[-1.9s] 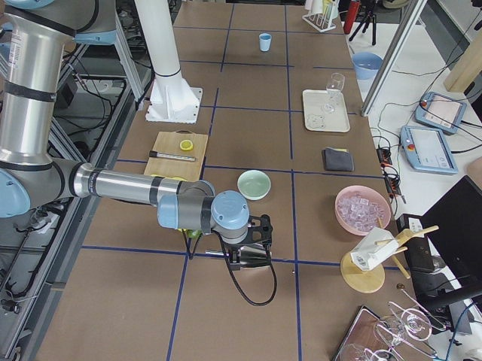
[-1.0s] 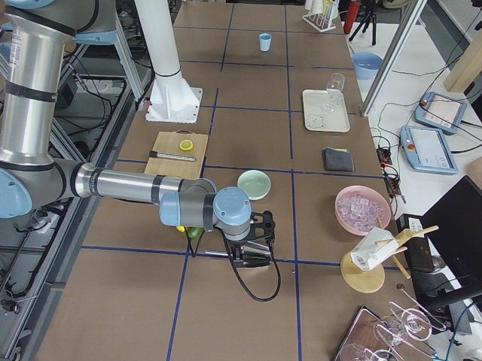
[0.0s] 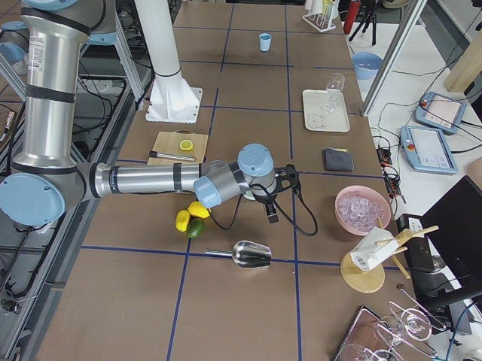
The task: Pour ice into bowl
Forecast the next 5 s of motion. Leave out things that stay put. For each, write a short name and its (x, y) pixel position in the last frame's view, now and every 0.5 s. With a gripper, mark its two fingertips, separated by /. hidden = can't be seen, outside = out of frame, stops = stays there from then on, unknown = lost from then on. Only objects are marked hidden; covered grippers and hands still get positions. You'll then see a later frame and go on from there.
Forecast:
light green bowl: (254, 184) (254, 184) (254, 184) (254, 184) (260, 155) (265, 127) (271, 98) (267, 91) (263, 84) (261, 79) (261, 79)
robot's right gripper: (267, 195)/(273, 219) (259, 190)/(269, 210) (257, 185)/(266, 203) (257, 188)/(264, 202) (262, 191)/(262, 192) (272, 156)/(273, 156) (272, 109)/(272, 110) (266, 90)/(266, 91) (263, 86)/(263, 87) (263, 83)/(263, 88) (281, 80)/(283, 93)

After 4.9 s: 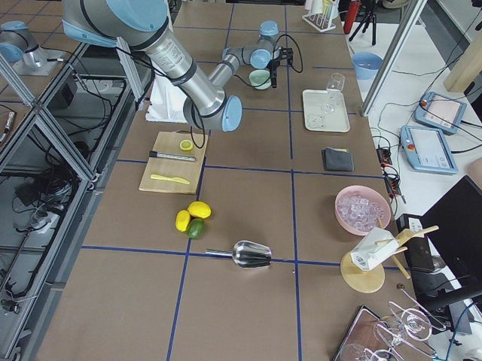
robot's left gripper: outside outside outside outside outside/(273, 5) (269, 11)/(263, 16) (264, 19)/(259, 24) (259, 29)/(256, 36) (259, 39)/(258, 46) (260, 42)/(260, 49) (263, 42)/(262, 49)
robot's right gripper: (277, 78)/(278, 90) (300, 104)/(307, 118) (313, 164)/(327, 181) (292, 207)/(305, 230) (276, 215)/(287, 238) (271, 218)/(281, 242) (268, 219)/(278, 243) stops

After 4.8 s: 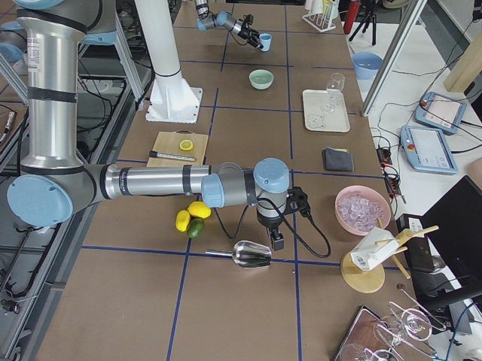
light blue cup: (265, 42) (266, 42) (267, 42) (267, 41) (268, 39) (270, 43) (273, 51) (272, 55) (269, 58) (267, 60) (266, 61)
robot's left gripper: (261, 43)/(261, 51) (265, 41)/(265, 49) (266, 45)/(266, 52) (268, 46)/(268, 51) (270, 44)/(267, 50) (273, 46)/(269, 54) (278, 54)/(273, 65) (279, 55)/(274, 66) (277, 56)/(273, 65) (274, 59)/(270, 67) (272, 60)/(269, 67)
robot's right gripper: (266, 221)/(275, 245) (267, 221)/(276, 245) (268, 220)/(278, 244) (269, 219)/(279, 243) (268, 222)/(277, 246) (260, 229)/(268, 255) (253, 236)/(259, 262) stops

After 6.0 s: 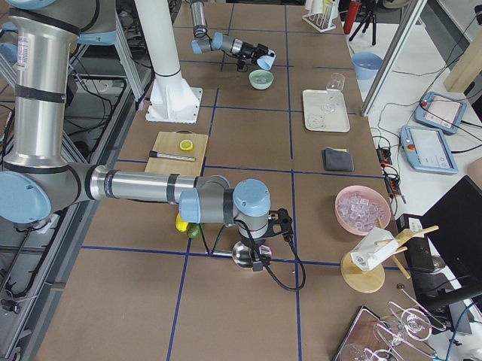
light blue cup: (266, 61) (266, 57) (265, 53) (265, 49) (262, 47) (262, 46) (264, 44) (266, 43) (268, 41) (269, 38) (271, 36)
robot's left gripper: (272, 60)/(269, 66) (272, 60)/(269, 65) (272, 56)/(269, 62) (272, 48)/(268, 59) (268, 50)/(264, 61) (267, 51)/(262, 56) (267, 51)/(263, 56) (267, 55)/(263, 57) (272, 40)/(270, 43) (273, 36)/(273, 41) (272, 39)/(272, 44)

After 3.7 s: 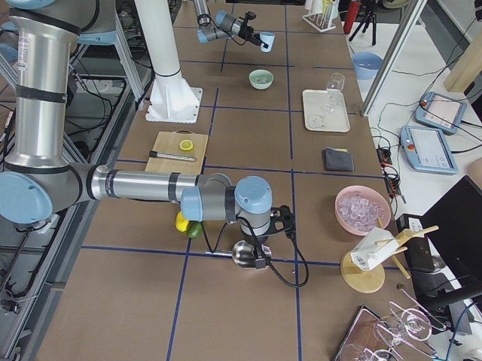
robot's left gripper: (269, 51)/(266, 53) (273, 36)/(272, 40) (273, 37)/(272, 43) (272, 40)/(272, 44) (272, 40)/(272, 44) (269, 43)/(269, 48) (268, 42)/(267, 49) (267, 40)/(266, 47) (275, 27)/(272, 36) (285, 8)/(280, 19) outside
robot's right gripper: (254, 236)/(259, 262) (254, 235)/(259, 262) (254, 235)/(260, 262) (255, 235)/(261, 261) (255, 235)/(261, 261) (255, 235)/(261, 261) (255, 234)/(261, 261) (255, 235)/(261, 261) (256, 234)/(262, 260) (260, 228)/(266, 254) (265, 213)/(274, 238)

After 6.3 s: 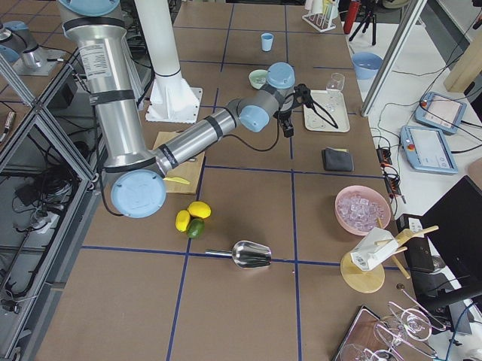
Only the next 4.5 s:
light green bowl: (261, 79) (261, 79) (261, 79) (260, 79) (259, 78) (262, 80) (269, 86) (277, 92) (272, 125) (260, 173)
robot's right gripper: (277, 110)/(285, 128) (266, 81)/(271, 96) (264, 68)/(265, 81) (263, 78)/(264, 88) (259, 85)/(260, 90) (260, 84)/(260, 84) (271, 82)/(271, 83) (281, 104)/(281, 105) (274, 153)/(275, 154) (262, 192)/(263, 193)

